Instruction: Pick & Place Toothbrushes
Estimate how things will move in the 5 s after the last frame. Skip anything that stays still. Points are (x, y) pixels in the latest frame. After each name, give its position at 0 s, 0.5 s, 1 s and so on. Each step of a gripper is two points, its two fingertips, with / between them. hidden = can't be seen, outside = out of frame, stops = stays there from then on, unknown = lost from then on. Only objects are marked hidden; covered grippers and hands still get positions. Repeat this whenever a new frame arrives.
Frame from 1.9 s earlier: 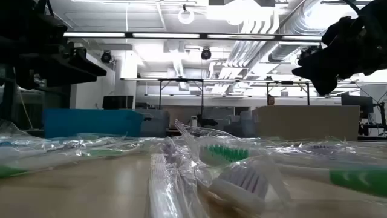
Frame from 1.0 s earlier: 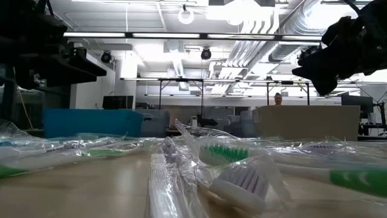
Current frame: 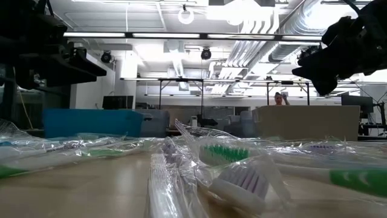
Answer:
blue wrapped toothbrush: hidden hidden hidden hidden hidden hidden hidden hidden (382, 137) (362, 109) (334, 75)
robot's right gripper: (297, 67)/(292, 74) (294, 65)/(290, 73) (292, 56)/(291, 68) (325, 82)/(333, 94) outside outside (386, 134)/outside outside outside (380, 93)/(381, 94) (309, 78)/(309, 78)

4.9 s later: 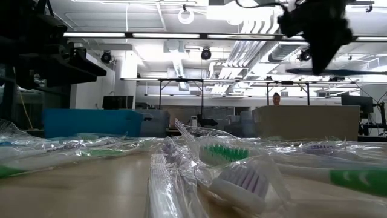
blue wrapped toothbrush: (336, 72) (323, 86) (311, 101) hidden hidden hidden hidden hidden hidden hidden hidden
robot's right gripper: (318, 76)/(318, 76) (280, 82)/(280, 83) (286, 106)/(286, 106) (287, 109)/(288, 109) (311, 99)/(318, 102) (351, 87)/(359, 88) outside outside outside outside outside

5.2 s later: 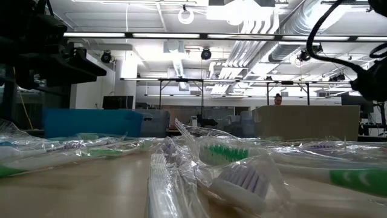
purple wrapped toothbrush: hidden (376, 93) (327, 91) (315, 100) (304, 108) hidden hidden hidden hidden hidden hidden
robot's right gripper: outside outside (319, 94)/(319, 94) (294, 106)/(294, 106) (296, 111)/(296, 111) (296, 111)/(299, 111) (324, 91)/(328, 93) outside outside outside outside

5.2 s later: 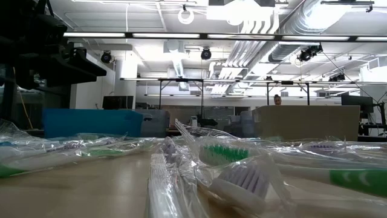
white and purple wrapped toothbrush: hidden hidden (374, 70) (346, 69) (300, 69) (260, 72) (254, 91) (257, 104) (257, 106) (256, 111) hidden
robot's right gripper: outside outside outside (384, 72)/(384, 73) (285, 71)/(285, 72) (263, 77)/(264, 77) (256, 94)/(256, 94) (264, 105)/(265, 105) (264, 106)/(264, 106) (264, 108)/(265, 108) (266, 118)/(267, 118)

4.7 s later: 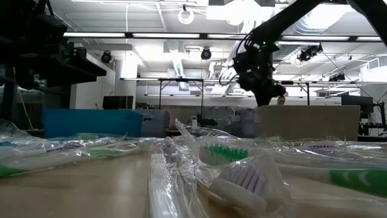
green wrapped toothbrush: hidden hidden hidden hidden hidden hidden hidden hidden hidden (340, 82) (322, 62)
robot's right gripper: (264, 111)/(264, 111) (267, 118)/(269, 118) (266, 101)/(272, 104) (275, 76)/(281, 79) (306, 87)/(316, 88) (351, 104)/(369, 103) (362, 141)/(381, 139) (366, 159)/(385, 158) (384, 161)/(386, 161) (347, 115)/(347, 115) (302, 49)/(302, 49)

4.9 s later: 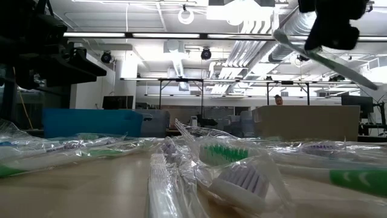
green wrapped toothbrush: (326, 61) (306, 66) (291, 71) (287, 76) (265, 70) (252, 65) (238, 61) (224, 57) (192, 47) (178, 36) (179, 34)
robot's left gripper: (104, 76)/(94, 81) (104, 76)/(94, 81) (104, 76)/(94, 81) (104, 76)/(94, 81) (104, 76)/(94, 81) (105, 76)/(94, 81) (107, 69)/(99, 73) (110, 52)/(105, 56) (122, 43)/(121, 46) (165, 41)/(165, 44) (188, 47)/(187, 46)
robot's right gripper: (306, 50)/(306, 50) (283, 55)/(283, 55) (284, 61)/(284, 61) (281, 69)/(281, 69) (255, 61)/(255, 61) (239, 52)/(239, 52) (233, 49)/(233, 49) (221, 44)/(221, 44) (187, 37)/(187, 37) (183, 18)/(183, 18) (183, 20)/(183, 20)

